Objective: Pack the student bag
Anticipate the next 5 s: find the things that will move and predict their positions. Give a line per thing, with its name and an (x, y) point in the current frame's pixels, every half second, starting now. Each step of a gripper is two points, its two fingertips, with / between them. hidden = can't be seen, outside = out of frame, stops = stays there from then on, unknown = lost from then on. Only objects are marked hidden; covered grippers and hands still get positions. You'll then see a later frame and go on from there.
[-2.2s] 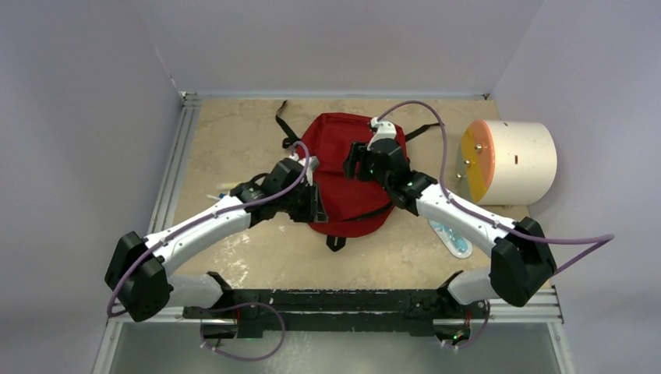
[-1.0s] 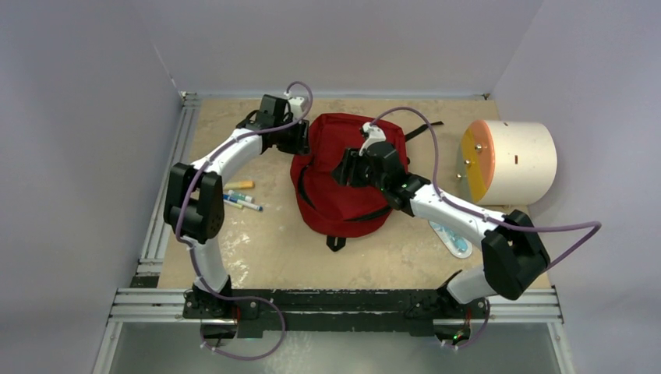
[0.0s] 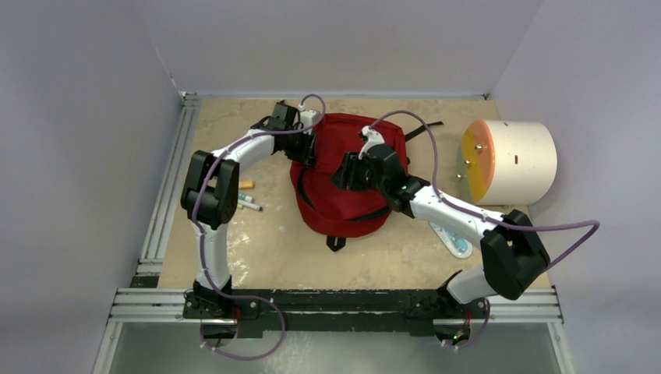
robot's left gripper: (310, 161)/(316, 163) (312, 160)/(313, 160) (306, 153)/(307, 154) (303, 160)/(304, 160) (299, 164)/(300, 164) (298, 180)/(299, 180) (315, 203)/(316, 204) (334, 219)/(335, 220) (322, 208)/(333, 211) (303, 191)/(319, 191) (303, 200)/(320, 198)
robot's right gripper: (331, 178)/(344, 177) (331, 178)/(344, 177) (321, 170)/(335, 169) (309, 158)/(322, 159) (310, 161)/(317, 162) (310, 159)/(317, 160) (311, 158)/(317, 159) (310, 159)/(317, 160) (315, 152)/(323, 154) (333, 167)/(346, 168) (338, 203)/(349, 205)

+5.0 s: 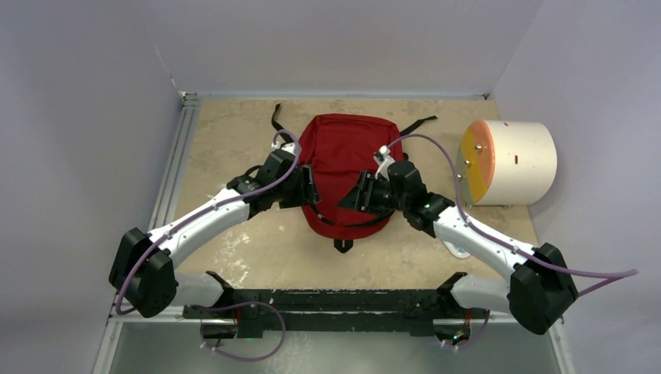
red backpack: (351, 176) (351, 176) (351, 176) (351, 176) (351, 176) (351, 176) (351, 176) (351, 176) (350, 175) (346, 173) (338, 171)
robot's left gripper: (303, 201)/(320, 198) (303, 205)/(319, 202) (304, 205)/(320, 202) (305, 204)/(321, 202) (305, 206)/(320, 203) (306, 207)/(320, 205) (306, 208)/(320, 205) (308, 215)/(318, 213) (316, 208)/(317, 208) (299, 201)/(300, 200) (279, 191)/(281, 191)
robot's right gripper: (338, 204)/(349, 206) (333, 217)/(342, 223) (330, 214)/(338, 221) (329, 216)/(337, 223) (326, 217)/(334, 224) (324, 218)/(329, 223) (325, 220)/(325, 221) (325, 221)/(325, 221) (334, 220)/(334, 220) (348, 224)/(348, 224) (367, 207)/(367, 207)

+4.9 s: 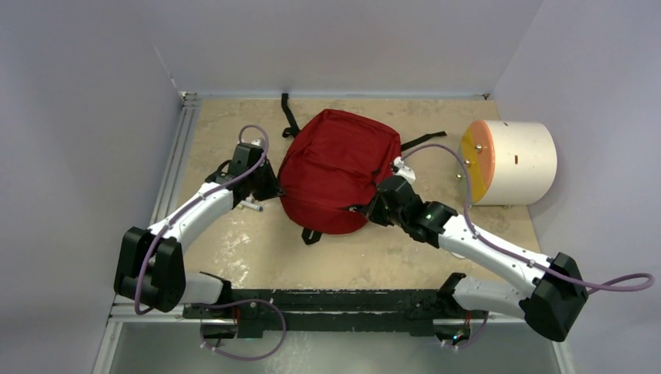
robot's left gripper: (280, 192)/(282, 191) (272, 185)/(277, 183) (295, 197)/(310, 191) (310, 218)/(326, 208) (310, 208)/(325, 196) (315, 209)/(316, 208) (302, 213)/(303, 212) (298, 212)/(299, 211) (304, 216)/(305, 215) (294, 223)/(309, 218) (290, 224)/(304, 220)
robot's right gripper: (364, 210)/(364, 210) (376, 195)/(376, 195) (353, 193)/(353, 193) (356, 193)/(356, 193) (358, 198)/(358, 198) (362, 198)/(362, 198) (375, 194)/(375, 194) (378, 187)/(378, 187) (382, 172)/(383, 172) (389, 164)/(402, 169) (377, 170)/(392, 175)

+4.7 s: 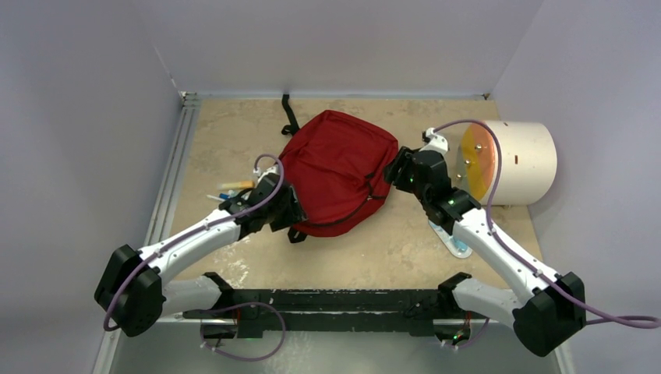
robot's left gripper: (292, 222)/(306, 217) (284, 221)/(300, 217) (311, 173)/(328, 177) (367, 158)/(379, 170) (368, 164)/(377, 178) (363, 169)/(371, 182) (365, 172)/(366, 174) (362, 168)/(363, 169) (344, 161)/(345, 161) (322, 150)/(323, 150) (314, 148)/(315, 148)
robot's right gripper: (385, 168)/(401, 173) (375, 173)/(390, 179) (375, 178)/(388, 185) (382, 183)/(391, 189) (385, 188)/(393, 194) (382, 189)/(390, 195) (382, 189)/(390, 195) (381, 192)/(390, 199) (383, 195)/(383, 195) (381, 192)/(381, 192) (381, 185)/(382, 185)

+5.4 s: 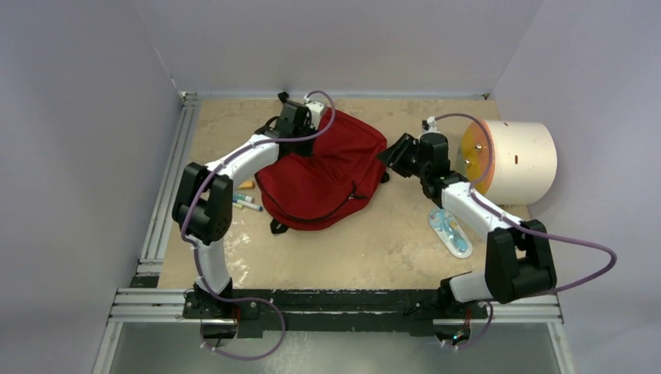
red backpack: (320, 168) (322, 169) (322, 169) (321, 169) (320, 168) (321, 169) (323, 169) (323, 169) (330, 171) (343, 165) (341, 163)
robot's left gripper: (312, 150)/(313, 150) (320, 155)/(321, 156) (322, 156)/(323, 157) (318, 156)/(319, 156) (293, 138)/(294, 138) (278, 136)/(293, 138) (259, 171)/(278, 165) (264, 202)/(283, 192) (282, 199)/(285, 198) (298, 158)/(299, 158) (286, 145)/(297, 143)
robot's right gripper: (377, 156)/(385, 161) (342, 173)/(354, 179) (341, 175)/(345, 177) (343, 180)/(343, 180) (345, 179)/(345, 179) (346, 177)/(352, 179) (364, 113)/(387, 119) (358, 122)/(377, 121) (370, 132)/(370, 132) (396, 153)/(396, 153) (399, 149)/(407, 152)

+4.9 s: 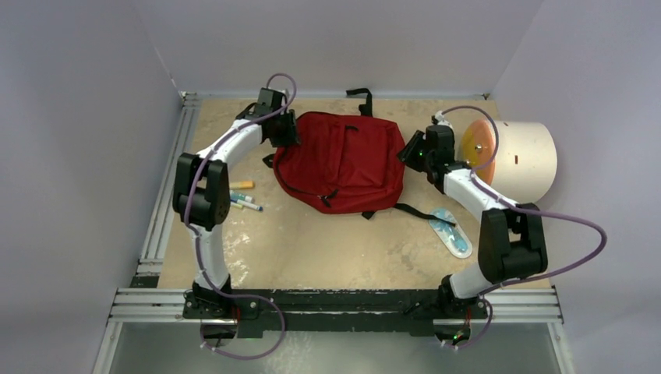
red backpack: (341, 163) (341, 163) (341, 163) (341, 163) (340, 166) (339, 172) (341, 179) stops
robot's left gripper: (290, 144)/(299, 142) (306, 145)/(324, 146) (329, 151)/(348, 156) (332, 151)/(335, 152) (320, 163)/(321, 163) (322, 178)/(323, 178) (328, 191)/(329, 191) (329, 192)/(330, 192) (329, 192)/(330, 192) (329, 185)/(330, 185) (319, 172)/(325, 171)
robot's right gripper: (398, 154)/(404, 157) (389, 137)/(401, 141) (385, 144)/(398, 149) (386, 146)/(399, 150) (359, 149)/(373, 152) (337, 157)/(357, 158) (339, 157)/(362, 151) (334, 175)/(354, 164) (351, 172)/(355, 170) (353, 161)/(353, 161) (352, 158)/(352, 158)

